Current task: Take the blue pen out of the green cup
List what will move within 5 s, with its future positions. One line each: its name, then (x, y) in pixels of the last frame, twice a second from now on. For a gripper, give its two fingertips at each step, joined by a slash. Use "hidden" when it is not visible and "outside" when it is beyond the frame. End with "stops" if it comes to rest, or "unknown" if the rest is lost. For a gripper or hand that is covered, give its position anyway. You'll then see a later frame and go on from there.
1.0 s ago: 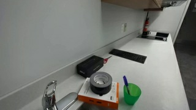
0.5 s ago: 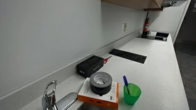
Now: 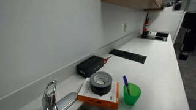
blue pen: (127, 87) (127, 87) (127, 87) (127, 87) (127, 87) (127, 87) (130, 83) (136, 74) (143, 67) (143, 80) (134, 82)
black robot gripper: (183, 59)/(183, 53) (169, 64)/(172, 57) (161, 67)/(166, 60) (138, 76)/(146, 68) (131, 79)/(138, 73) (124, 82)/(130, 77) (125, 77)/(129, 74) (132, 65)/(134, 63) (139, 57)/(141, 57) (137, 71)/(139, 70) (128, 71)/(131, 70)

